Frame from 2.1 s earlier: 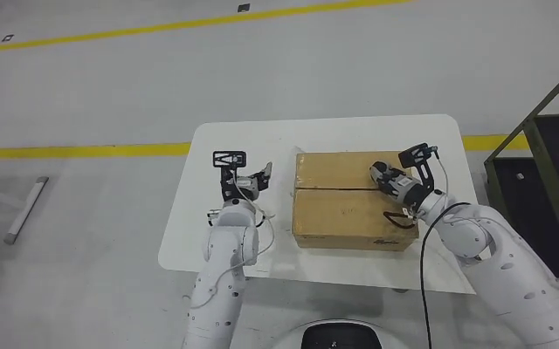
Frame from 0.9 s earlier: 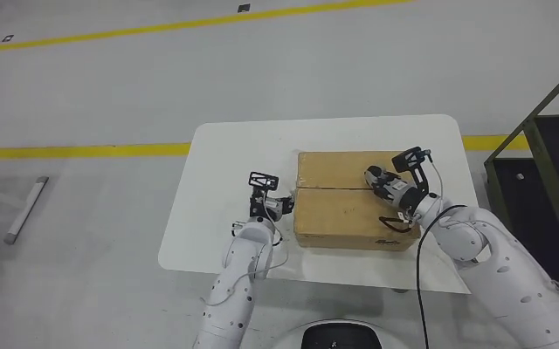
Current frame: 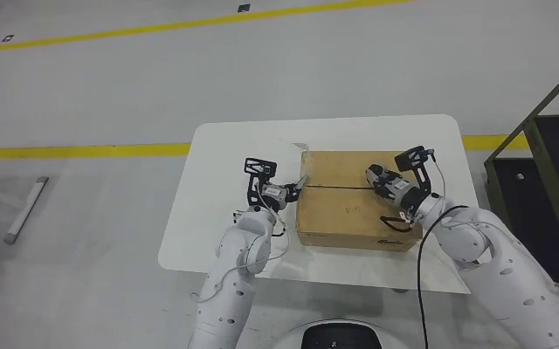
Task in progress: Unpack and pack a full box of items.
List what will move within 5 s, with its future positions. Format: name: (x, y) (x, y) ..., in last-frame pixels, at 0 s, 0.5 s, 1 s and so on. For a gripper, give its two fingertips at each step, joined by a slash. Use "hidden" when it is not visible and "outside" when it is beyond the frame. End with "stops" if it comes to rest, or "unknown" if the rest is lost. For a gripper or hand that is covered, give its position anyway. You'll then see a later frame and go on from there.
clear packing tape strip: (303, 163) (321, 172) (328, 175) (335, 178) (341, 181) (342, 181) (343, 182) (341, 179) (338, 172) (337, 171) (343, 181)
robot's left gripper: (264, 169)/(311, 179) (280, 157)/(328, 171) (320, 152)/(368, 178) (363, 142)/(414, 179) (289, 143)/(343, 161) (249, 173)/(302, 181) (269, 186)/(319, 198) (270, 189)/(317, 200) (267, 189)/(313, 198) (265, 187)/(312, 196) (261, 183)/(308, 193)
robot's right gripper: (364, 171)/(364, 171) (380, 162)/(380, 162) (426, 142)/(427, 142) (452, 141)/(463, 144) (440, 148)/(443, 163) (431, 153)/(430, 171) (394, 173)/(405, 200) (378, 167)/(394, 193) (376, 170)/(381, 177) (390, 166)/(390, 167) (419, 171)/(419, 172)

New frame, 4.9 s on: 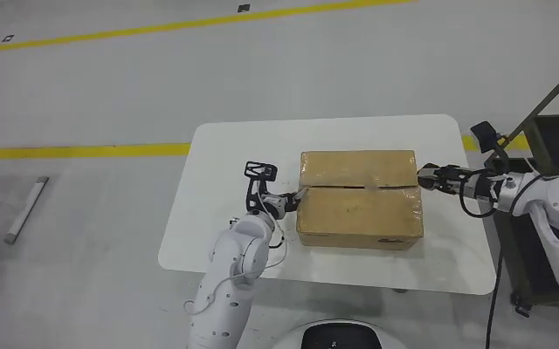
robot's left gripper: (262, 182)/(310, 192) (258, 184)/(306, 192) (256, 184)/(305, 192) (255, 181)/(303, 189) (257, 182)/(305, 191) (254, 183)/(302, 191) (253, 181)/(303, 190) (246, 181)/(296, 187) (247, 183)/(297, 189) (245, 180)/(294, 186) (246, 176)/(295, 182)
robot's right gripper: (416, 172)/(416, 173) (401, 170)/(407, 189) (371, 174)/(393, 188) (365, 185)/(380, 192) (380, 184)/(381, 184) (399, 181)/(404, 203) (403, 179)/(396, 222) (385, 176)/(383, 220) (381, 173)/(381, 210) (383, 179)/(383, 179) (378, 184)/(377, 189)

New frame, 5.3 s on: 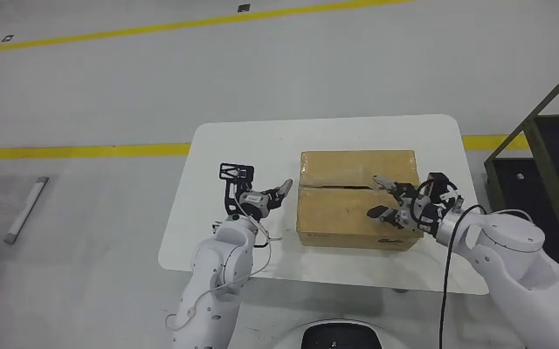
brown cardboard box: (360, 198) (363, 195) (364, 193) (369, 192) (374, 192) stops
clear packing tape strip: (341, 178) (344, 175) (346, 173) (354, 173) (362, 174) (366, 176) (367, 177) (368, 178) stops
robot's left gripper: (245, 177)/(294, 183) (243, 178)/(292, 184) (243, 178)/(292, 184) (242, 177)/(291, 184) (247, 175)/(295, 183) (300, 164)/(309, 166) (313, 169)/(314, 169) (336, 166)/(336, 166) (351, 167)/(351, 168) (350, 173)/(350, 174) (349, 174)/(349, 174)
robot's right gripper: (375, 174)/(369, 213) (371, 164)/(366, 197) (371, 171)/(371, 171) (396, 159)/(395, 160) (409, 165)/(409, 166) (411, 168)/(411, 168) (414, 170)/(415, 170) (414, 171)/(414, 172) (417, 173)/(417, 173) (415, 177)/(415, 177) (418, 168)/(423, 177)

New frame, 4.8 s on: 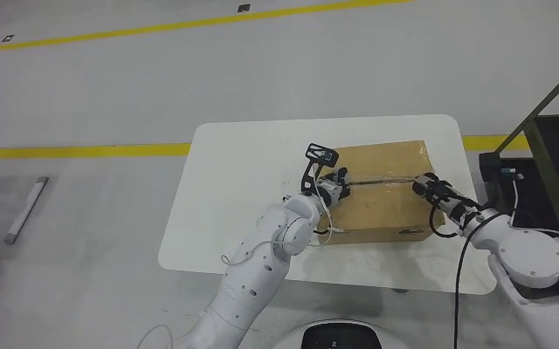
robot's left gripper: (348, 174)/(349, 175) (351, 174)/(352, 175) (355, 172)/(356, 173) (301, 161)/(340, 172) (255, 176)/(305, 181) (263, 176)/(312, 184) (263, 174)/(311, 183) (255, 180)/(302, 186) (246, 178)/(294, 182) (253, 175)/(301, 181) (257, 172)/(306, 180)
robot's right gripper: (414, 175)/(415, 178) (440, 161)/(442, 167) (477, 148)/(476, 150) (413, 169)/(413, 170) (357, 177)/(357, 177) (391, 165)/(391, 165) (434, 154)/(434, 154) (339, 179)/(339, 179) (348, 177)/(348, 177) (378, 171)/(378, 172) (412, 161)/(412, 162)

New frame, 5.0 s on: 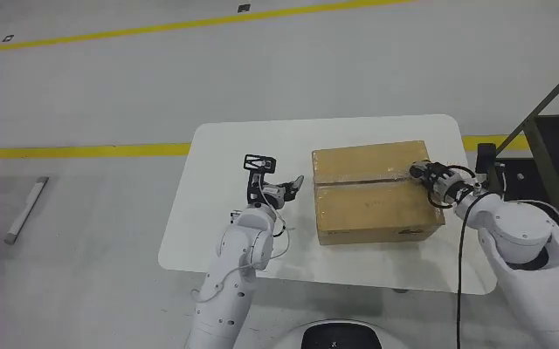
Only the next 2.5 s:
brown cardboard box: (376, 192) (376, 192) (351, 196) stops
clear packing tape strip: (371, 181) (371, 181) (348, 184) stops
robot's left gripper: (257, 172)/(306, 180) (256, 166)/(305, 180) (259, 167)/(307, 184) (256, 161)/(309, 183) (237, 178)/(292, 195) (235, 181)/(290, 198)
robot's right gripper: (412, 161)/(412, 162) (449, 168)/(449, 168) (412, 184)/(412, 184) (453, 165)/(454, 165) (488, 185)/(489, 185) (478, 191)/(522, 189)

